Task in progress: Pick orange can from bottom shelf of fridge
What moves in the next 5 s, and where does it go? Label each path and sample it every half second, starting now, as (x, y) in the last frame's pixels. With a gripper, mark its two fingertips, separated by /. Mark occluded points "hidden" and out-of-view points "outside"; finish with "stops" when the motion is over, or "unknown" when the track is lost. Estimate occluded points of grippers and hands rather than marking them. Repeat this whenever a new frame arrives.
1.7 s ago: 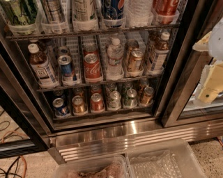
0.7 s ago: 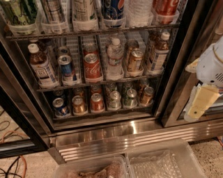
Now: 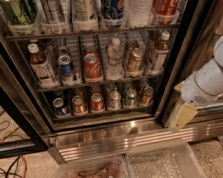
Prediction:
robot gripper: (170, 130)/(174, 87) (163, 130)/(172, 91) (157, 131)/(170, 95) (150, 131)/(167, 98) (144, 129)/(164, 101) (137, 127)/(162, 104) (134, 125)/(160, 104) (131, 123)/(159, 104) (128, 121)/(157, 107) (126, 120)/(154, 108) (124, 117)/(154, 106)

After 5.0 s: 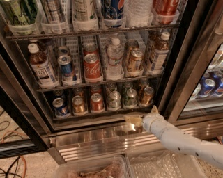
robot gripper: (124, 117)/(154, 106) (123, 116)/(154, 105) (123, 114)/(155, 105) (123, 111)/(156, 107) (123, 108)/(157, 108) (123, 107)/(158, 108) (126, 107)/(155, 107) (129, 106)/(153, 107) (133, 104)/(155, 106) (138, 102)/(156, 104) (139, 101)/(156, 103)

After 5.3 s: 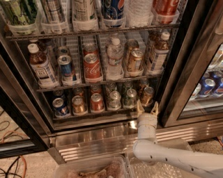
robot gripper: (139, 100)/(156, 102) (138, 98)/(155, 100) (138, 97)/(154, 98) (140, 96)/(154, 98) (141, 94)/(155, 96) (140, 92)/(155, 94) (140, 92)/(155, 94) (140, 93)/(155, 94) (140, 94)/(155, 95) (141, 94)/(157, 95) (143, 93)/(160, 95)

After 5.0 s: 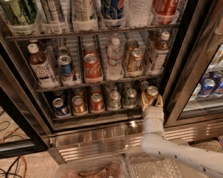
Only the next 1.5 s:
orange can: (151, 96) (152, 100) (147, 108) (143, 114)
orange can: (144, 90) (146, 95) stops
robot gripper: (143, 93)/(160, 95) (144, 99)/(161, 99) (138, 108)/(157, 107) (132, 115)/(152, 112)

